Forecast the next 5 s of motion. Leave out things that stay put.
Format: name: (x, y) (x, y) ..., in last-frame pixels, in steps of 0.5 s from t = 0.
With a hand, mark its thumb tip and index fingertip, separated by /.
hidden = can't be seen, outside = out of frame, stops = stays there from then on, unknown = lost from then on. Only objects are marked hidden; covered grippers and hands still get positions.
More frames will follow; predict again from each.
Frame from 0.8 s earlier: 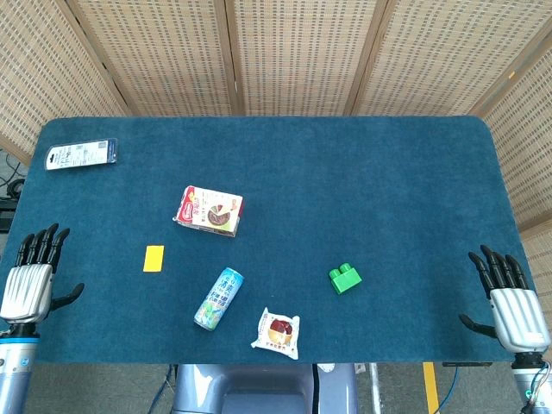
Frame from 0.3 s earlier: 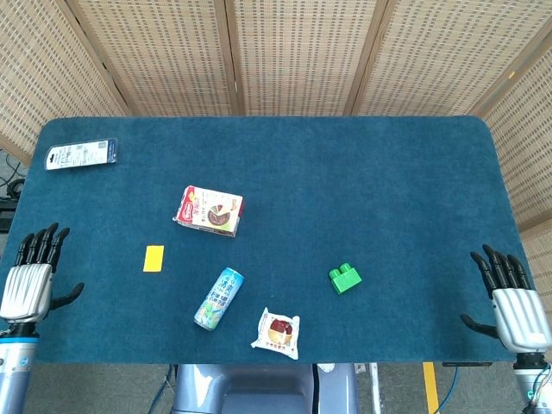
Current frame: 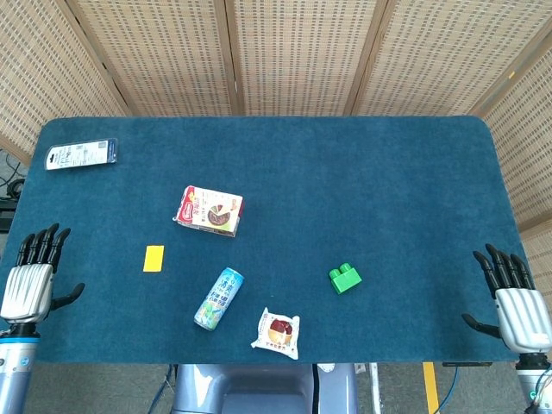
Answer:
left robot hand: (84, 285)/(69, 229) (85, 285)/(71, 229) (99, 281)/(93, 226) (118, 276)/(119, 224) (143, 273)/(149, 226) (149, 273)/(157, 228) (150, 273)/(158, 228) (151, 271)/(160, 227) (150, 260)/(159, 221) (150, 262)/(159, 223) (152, 270)/(161, 230)
right robot hand: (463, 315)/(474, 252) (462, 316)/(474, 253) (462, 315)/(473, 252) (463, 314)/(475, 251) (467, 313)/(481, 250) (469, 312)/(484, 249) stops

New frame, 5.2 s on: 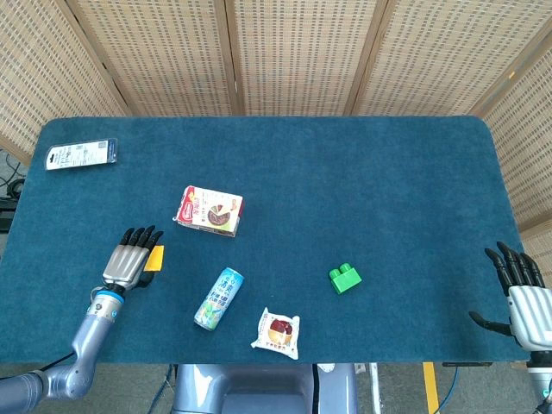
yellow piece of tape: (154, 259) (154, 259) (154, 259) (154, 258) (154, 256) (154, 256) (154, 256) (153, 253) (151, 250) (150, 245) (147, 236)
left robot hand: (153, 273)/(162, 232) (154, 273)/(163, 234) (153, 273)/(161, 233) (152, 267)/(162, 236) (154, 267)/(161, 246) (153, 267)/(154, 261) (151, 265)/(152, 260) (149, 258)/(150, 253) (144, 248)/(145, 244) (142, 240)/(143, 236) (141, 230)/(141, 228)

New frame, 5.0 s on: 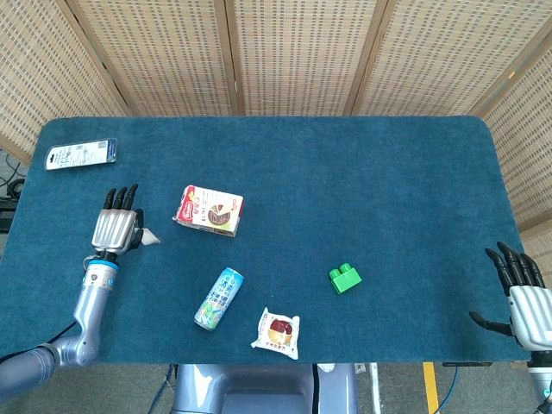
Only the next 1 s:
yellow piece of tape: (147, 236) (151, 233) (123, 274)
left robot hand: (141, 230)/(141, 228) (141, 234)/(144, 200) (116, 273)/(111, 214)

